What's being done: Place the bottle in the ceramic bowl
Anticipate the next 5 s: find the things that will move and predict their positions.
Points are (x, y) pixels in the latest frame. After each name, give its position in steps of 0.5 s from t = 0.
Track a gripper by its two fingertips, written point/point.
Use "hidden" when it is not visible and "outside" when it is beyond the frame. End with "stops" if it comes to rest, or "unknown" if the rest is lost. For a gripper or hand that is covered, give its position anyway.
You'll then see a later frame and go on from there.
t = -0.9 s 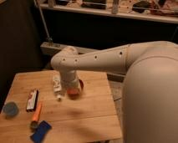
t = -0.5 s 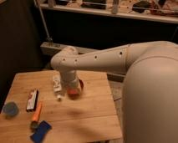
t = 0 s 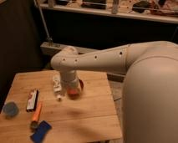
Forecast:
robot's right gripper: (63, 93)/(81, 92) (63, 93)/(81, 92) (63, 93)/(81, 92) (61, 89)/(77, 87) (53, 81)/(68, 76) (46, 78)/(60, 72) (47, 78)/(60, 72) (48, 79)/(61, 74) (49, 80)/(62, 76) (50, 82)/(62, 78) (54, 81)/(59, 80)

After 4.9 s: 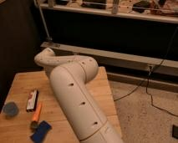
small white bottle: hidden hidden (55, 82) (65, 82) (75, 88) (75, 87) (73, 82) (73, 80) (74, 80) (74, 82) (73, 83)
robot's right gripper: (54, 81)/(59, 80) (54, 80)/(58, 79) (53, 73)/(57, 72) (62, 72)/(67, 71) (75, 77)/(80, 76) (73, 76)/(78, 75) (73, 72)/(78, 71) (72, 68)/(77, 67) (68, 70)/(81, 69) (64, 71)/(81, 68) (64, 72)/(81, 68)

